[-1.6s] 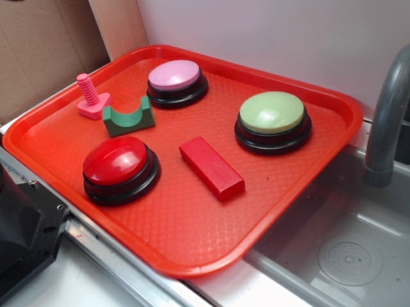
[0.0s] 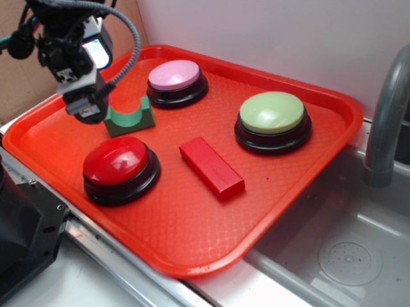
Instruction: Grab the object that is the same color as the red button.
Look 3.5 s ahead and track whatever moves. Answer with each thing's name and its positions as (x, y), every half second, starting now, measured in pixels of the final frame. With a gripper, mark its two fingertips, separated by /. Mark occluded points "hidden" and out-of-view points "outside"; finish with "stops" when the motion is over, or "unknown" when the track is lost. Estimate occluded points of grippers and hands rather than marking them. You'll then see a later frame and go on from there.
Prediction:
red rectangular block: (211, 168) (211, 168) (211, 168) (211, 169) (208, 173) (188, 158) (141, 77) (110, 42)
robot's right gripper: (116, 75)/(113, 114) (171, 115)/(143, 148) (209, 150)/(171, 185) (230, 163)/(193, 200) (235, 174)/(198, 210) (221, 168)/(194, 197) (169, 82)/(152, 112) (129, 40)/(131, 61)

